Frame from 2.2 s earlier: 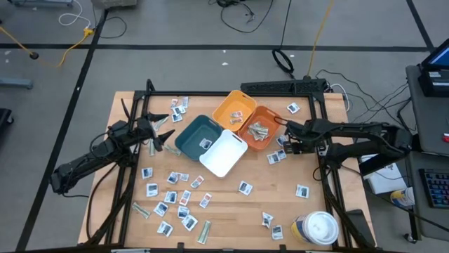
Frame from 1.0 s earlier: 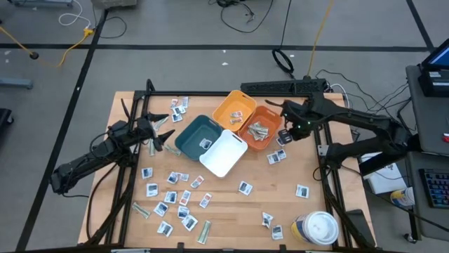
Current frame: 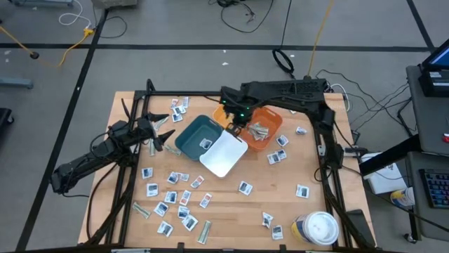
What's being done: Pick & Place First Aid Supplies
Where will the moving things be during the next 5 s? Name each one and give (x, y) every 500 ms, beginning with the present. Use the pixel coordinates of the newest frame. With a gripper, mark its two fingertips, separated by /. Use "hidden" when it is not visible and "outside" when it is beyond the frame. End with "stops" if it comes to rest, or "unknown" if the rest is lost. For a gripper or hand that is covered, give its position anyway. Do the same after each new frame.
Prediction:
robot's right gripper: (239, 124)/(239, 124) (212, 126)/(212, 126) (205, 130)/(205, 130) (203, 133)/(206, 127) (218, 132)/(222, 126) (232, 132)/(236, 127) (253, 131)/(257, 126) (272, 125)/(279, 118) (280, 140)/(289, 133) (280, 150)/(288, 142) (280, 154)/(287, 146)

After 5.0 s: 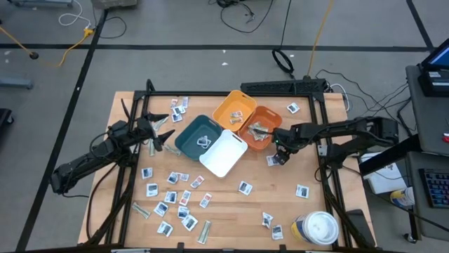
robot's right gripper: (280, 154)/(287, 146) (284, 152)/(284, 151) (286, 149)/(286, 149) (288, 143)/(288, 143) (258, 136)/(258, 136) (232, 131)/(232, 131) (213, 131)/(213, 131) (208, 134)/(208, 132) (214, 135)/(218, 127) (230, 136)/(235, 128) (235, 134)/(240, 126)

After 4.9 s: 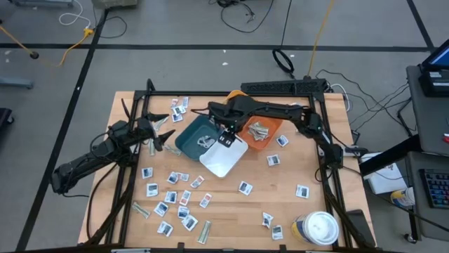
robot's right gripper: (233, 135)/(237, 127) (254, 131)/(261, 124) (276, 129)/(285, 125) (281, 132)/(289, 129) (280, 138)/(288, 134) (279, 143)/(285, 140) (282, 141)/(282, 141) (286, 137)/(286, 136) (274, 134)/(274, 134) (242, 133)/(242, 133) (212, 133)/(212, 133)

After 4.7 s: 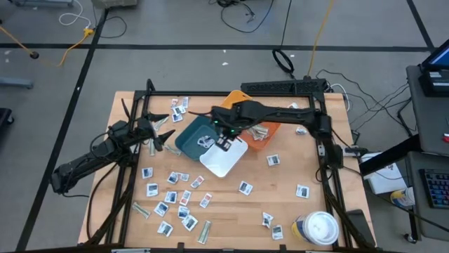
robot's right gripper: (228, 133)/(228, 133) (208, 136)/(208, 136) (201, 135)/(202, 134) (200, 134)/(205, 125) (224, 128)/(231, 120) (243, 123)/(250, 115) (273, 120)/(281, 115) (295, 124)/(305, 122) (296, 128)/(306, 128) (300, 129)/(304, 129) (301, 128)/(301, 128)

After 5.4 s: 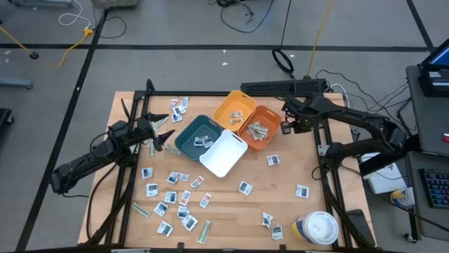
robot's right gripper: (299, 128)/(299, 128) (288, 131)/(288, 131) (258, 126)/(258, 126) (227, 127)/(227, 127) (213, 132)/(213, 132) (208, 132)/(208, 132) (202, 134)/(205, 128) (213, 133)/(217, 124) (238, 128)/(244, 120) (255, 103)/(264, 97) (276, 90)/(286, 89)

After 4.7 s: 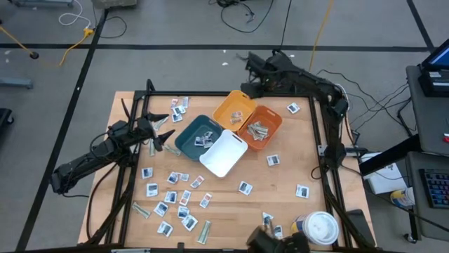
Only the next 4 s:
white and blue wipe packet: (293, 108) (293, 108) hidden hidden hidden hidden hidden hidden (265, 118)
robot's right gripper: (264, 95)/(274, 91) (284, 95)/(294, 96) (285, 106)/(294, 108) (289, 104)/(298, 107) (289, 107)/(295, 110) (292, 108)/(292, 108) (291, 101)/(291, 101) (292, 99)/(292, 99) (272, 114)/(272, 114)

